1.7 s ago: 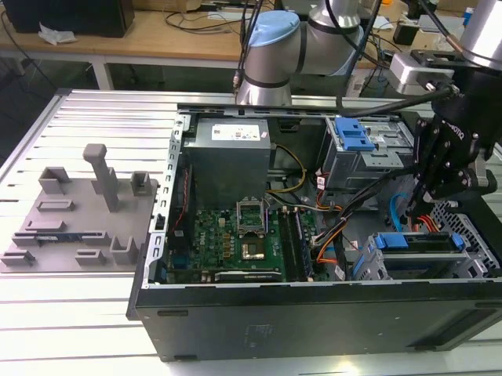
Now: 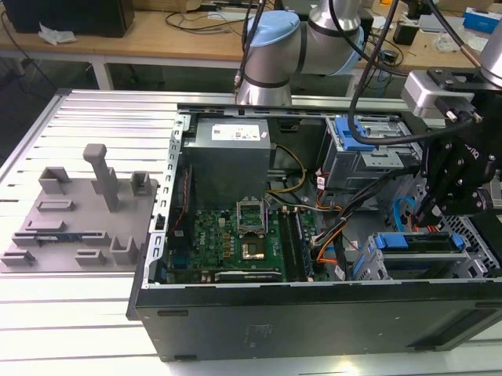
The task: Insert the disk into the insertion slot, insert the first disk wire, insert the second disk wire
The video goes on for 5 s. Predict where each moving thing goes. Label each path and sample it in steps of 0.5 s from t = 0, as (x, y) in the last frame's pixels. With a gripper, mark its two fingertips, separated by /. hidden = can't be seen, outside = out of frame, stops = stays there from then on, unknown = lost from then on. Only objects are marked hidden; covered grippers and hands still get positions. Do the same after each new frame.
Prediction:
gripper: (427, 215)/(429, 219) (427, 216)/(429, 220) (427, 217)/(429, 221) (428, 220)/(430, 224) (429, 223)/(431, 227) (430, 224)/(432, 228) (430, 225)/(432, 229) (430, 226)/(432, 230) (430, 226)/(432, 230) (428, 228)/(430, 232) (427, 230)/(429, 234)

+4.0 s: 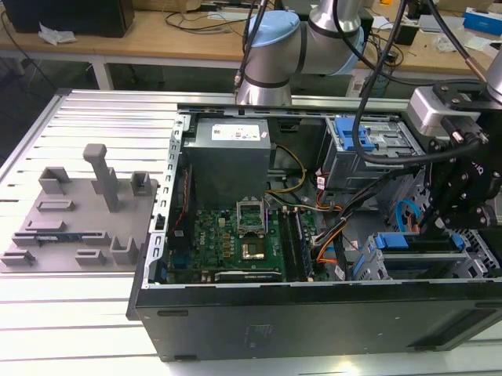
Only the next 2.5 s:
gripper: (430, 226)/(432, 230) (428, 228)/(430, 232) (427, 230)/(429, 234) (426, 228)/(430, 235) (433, 213)/(440, 227) (437, 209)/(444, 222)

